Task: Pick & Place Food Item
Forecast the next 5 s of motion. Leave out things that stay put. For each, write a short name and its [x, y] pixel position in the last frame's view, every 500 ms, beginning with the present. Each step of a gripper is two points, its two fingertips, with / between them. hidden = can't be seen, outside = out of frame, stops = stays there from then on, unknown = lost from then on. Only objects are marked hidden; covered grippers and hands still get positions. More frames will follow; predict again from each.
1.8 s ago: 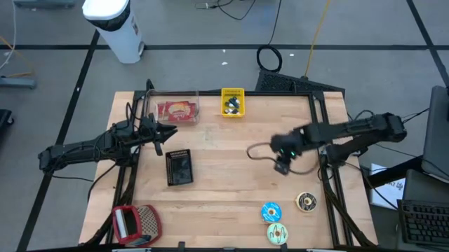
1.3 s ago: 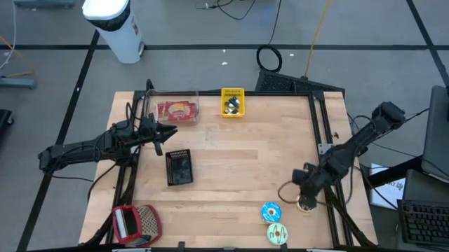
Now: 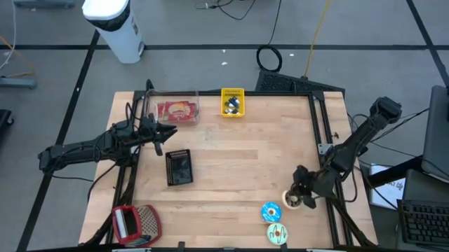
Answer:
chocolate frosted donut: [292, 200] [266, 168] [253, 134] [249, 126] [248, 126] [248, 125] [247, 125] [228, 135] [204, 147] [185, 158] [183, 162]
robot's left gripper: [177, 127]/[178, 130] [176, 125]/[177, 128] [175, 121]/[175, 124] [193, 115]/[194, 123] [236, 123]/[240, 135] [246, 119]/[252, 131] [241, 113]/[248, 125] [245, 122]/[247, 126] [212, 120]/[213, 121] [182, 159]/[182, 160] [180, 169]/[180, 170]
robot's right gripper: [290, 195]/[290, 194] [265, 167]/[265, 166] [254, 127]/[254, 126] [252, 120]/[253, 119] [251, 121]/[251, 121] [251, 121]/[251, 121] [251, 122]/[251, 122] [249, 126]/[250, 124] [248, 129]/[251, 121] stops

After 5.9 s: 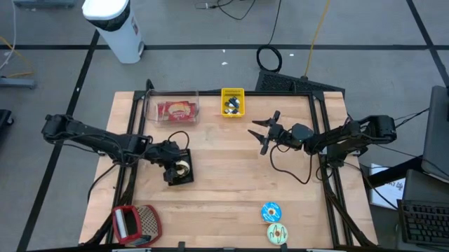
blue frosted donut: [271, 212] [271, 212] [271, 212] [271, 212] [271, 212] [271, 212] [271, 212] [270, 211] [254, 181] [245, 166] [236, 151]
robot's left gripper: [180, 162]/[182, 169] [179, 155]/[181, 163] [191, 144]/[193, 153] [198, 138]/[201, 146] [199, 135]/[202, 143] [199, 135]/[202, 143] [199, 133]/[202, 142] [199, 133]/[202, 141] [209, 137]/[212, 145] [228, 148]/[230, 157] [228, 143]/[231, 156]
robot's right gripper: [248, 129]/[251, 122] [248, 129]/[251, 122] [248, 143]/[249, 133] [266, 195]/[264, 183] [282, 224]/[277, 214] [271, 207]/[268, 197] [273, 212]/[271, 203] [269, 208]/[267, 203] [254, 178]/[254, 177] [244, 147]/[245, 146] [239, 148]/[240, 147]

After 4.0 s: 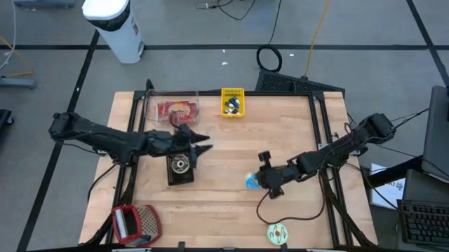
blue frosted donut: [254, 181] [245, 166] [236, 151] [230, 153] [227, 150] [213, 150] [193, 157] [182, 164] [181, 163] stops
robot's left gripper: [209, 137]/[212, 145] [228, 148]/[230, 157] [228, 143]/[231, 156] [227, 140]/[232, 153] [229, 145]/[230, 150] [212, 145]/[213, 146] [189, 153]/[189, 154] [182, 161]/[183, 161] [179, 160]/[179, 160] [177, 158]/[180, 162] [173, 153]/[178, 158]
robot's right gripper: [254, 178]/[254, 177] [244, 147]/[245, 146] [239, 148]/[240, 147] [234, 152]/[234, 151] [233, 153]/[234, 151] [237, 159]/[239, 149] [241, 159]/[243, 149] stops

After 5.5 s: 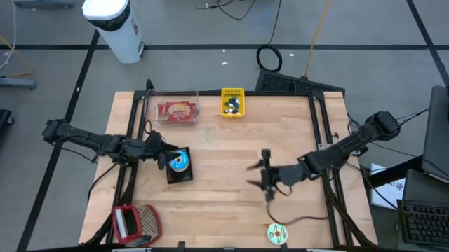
mint green frosted donut: [277, 234] [277, 234] [277, 234] [275, 234] [269, 235] [237, 188] [219, 156] [212, 144] [210, 143] [209, 148] [210, 152]
robot's left gripper: [178, 148]/[181, 154] [181, 140]/[182, 146] [179, 134]/[181, 140] [179, 134]/[181, 140] [179, 134]/[181, 140] [179, 133]/[181, 140] [179, 130]/[182, 140] [191, 136]/[194, 146] [202, 136]/[206, 148] [211, 137]/[214, 149] [209, 140]/[212, 151]
robot's right gripper: [246, 179]/[245, 168] [270, 211]/[267, 200] [279, 229]/[278, 220] [277, 234]/[277, 227] [269, 231]/[269, 230] [237, 190]/[237, 189] [226, 144]/[226, 144] [215, 143]/[216, 142] [215, 137]/[215, 137] [214, 148]/[214, 147] [214, 150]/[214, 150]

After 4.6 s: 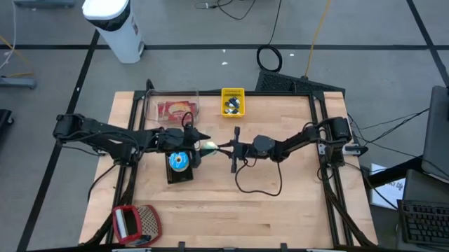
mint green frosted donut: [209, 149] [210, 153] [210, 153] [210, 153] [210, 153] [209, 151] [192, 159] [179, 168] [177, 173] stops
robot's left gripper: [211, 137]/[214, 149] [209, 140]/[211, 151] [207, 141]/[210, 152] [208, 145]/[210, 156] [207, 145]/[210, 156] [208, 147]/[209, 152] [197, 144]/[197, 145] [175, 167]/[175, 168] [178, 172]/[178, 173] [177, 170]/[178, 175] [177, 170]/[179, 179]
robot's right gripper: [214, 148]/[214, 148] [214, 151]/[214, 150] [214, 150]/[214, 150] [214, 150]/[214, 149] [214, 150]/[214, 149] [214, 150]/[214, 149] [216, 154]/[217, 145] [221, 154]/[222, 144] stops

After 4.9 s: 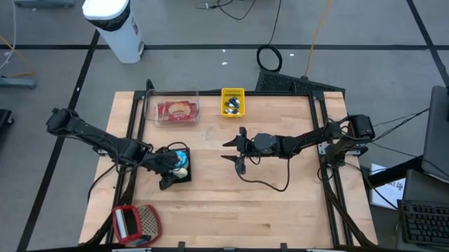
robot's left gripper: [177, 168]/[179, 177] [179, 164]/[177, 175] [171, 138]/[170, 151] [165, 127]/[166, 139] [157, 126]/[158, 138] [161, 130]/[161, 141] [166, 134]/[166, 145] [168, 138]/[166, 149] [168, 138]/[166, 149] [168, 139]/[166, 150] [174, 144]/[172, 155]
robot's right gripper: [221, 155]/[222, 146] [221, 155]/[222, 145] [221, 155]/[222, 145] [226, 150]/[227, 140] [246, 140]/[247, 131] [254, 140]/[255, 131] [254, 141]/[255, 132] [257, 143]/[256, 134] [263, 145]/[261, 135] [268, 152]/[265, 142] [272, 145]/[271, 135]

